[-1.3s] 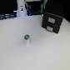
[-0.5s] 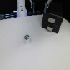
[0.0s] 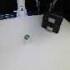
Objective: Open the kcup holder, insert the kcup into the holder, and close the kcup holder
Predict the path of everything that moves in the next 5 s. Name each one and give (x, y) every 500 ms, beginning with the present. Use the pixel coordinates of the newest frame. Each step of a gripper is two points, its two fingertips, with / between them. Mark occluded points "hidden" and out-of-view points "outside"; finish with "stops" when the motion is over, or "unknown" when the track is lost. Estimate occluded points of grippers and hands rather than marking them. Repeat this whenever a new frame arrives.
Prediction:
black k-cup holder drawer with silver handle: (52, 19) (52, 19) (52, 19) (52, 19) (52, 19) (52, 19) (52, 19) (53, 19) (53, 19) (52, 20) (52, 21)
robot gripper with teal fingertips: (39, 11)/(50, 12) (42, 13)/(53, 14) (45, 14)/(55, 16) (49, 15)/(58, 18) (49, 18)/(57, 21) (48, 21)/(55, 24) (48, 21)/(55, 24) (48, 22)/(55, 24) (48, 22)/(55, 24) (47, 24)/(54, 26) (47, 25)/(54, 28)

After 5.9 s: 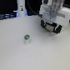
black k-cup holder drawer with silver handle: (52, 23) (51, 24) (51, 25) (51, 26) stops
robot gripper with teal fingertips: (46, 29)/(53, 32) (45, 31)/(53, 34) (44, 31)/(53, 36) (43, 32)/(53, 38) (42, 31)/(52, 39) (41, 29)/(49, 38) (40, 27)/(45, 39) (37, 28)/(41, 39) (33, 29)/(36, 40) (30, 31)/(31, 42) (28, 33)/(29, 43)

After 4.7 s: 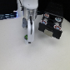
white k-cup with green lid: (27, 39) hidden hidden hidden (35, 24) (39, 20) (44, 17) (47, 16) (48, 16) (50, 16) (50, 16)
robot gripper with teal fingertips: (29, 32)/(30, 43) (28, 34)/(28, 42) (27, 36)/(27, 41) (28, 34)/(28, 38) (33, 25)/(34, 30) (38, 17)/(41, 22) (43, 13)/(47, 17) (46, 13)/(50, 16) (47, 14)/(52, 17) (48, 14)/(53, 17) (48, 13)/(54, 16)

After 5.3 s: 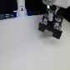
white k-cup with green lid: (51, 16) (50, 17) (53, 16) (53, 18) (53, 17) (52, 17) (52, 18) (52, 19) (52, 20) (51, 21) (52, 22)
robot gripper with teal fingertips: (49, 13)/(54, 16) (48, 14)/(54, 17) (51, 13)/(57, 16) (51, 15)/(56, 17) (50, 15)/(56, 17) (50, 14)/(56, 17) (49, 15)/(55, 17) (50, 16)/(55, 19) (49, 18)/(55, 20) (48, 19)/(56, 22) (47, 19)/(57, 22)

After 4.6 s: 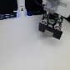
black k-cup holder drawer with silver handle: (51, 26) (51, 26) (51, 26) (51, 26) (51, 26) (51, 26) (51, 25) (52, 24) (52, 22) (52, 20) (52, 19)
robot gripper with teal fingertips: (48, 20)/(56, 22) (47, 19)/(57, 22) (46, 18)/(57, 21) (44, 20)/(57, 24) (42, 27)/(55, 32) (42, 32)/(54, 36) (43, 32)/(54, 35) (45, 31)/(55, 32) (47, 29)/(56, 29) (49, 26)/(57, 25) (51, 21)/(58, 20)

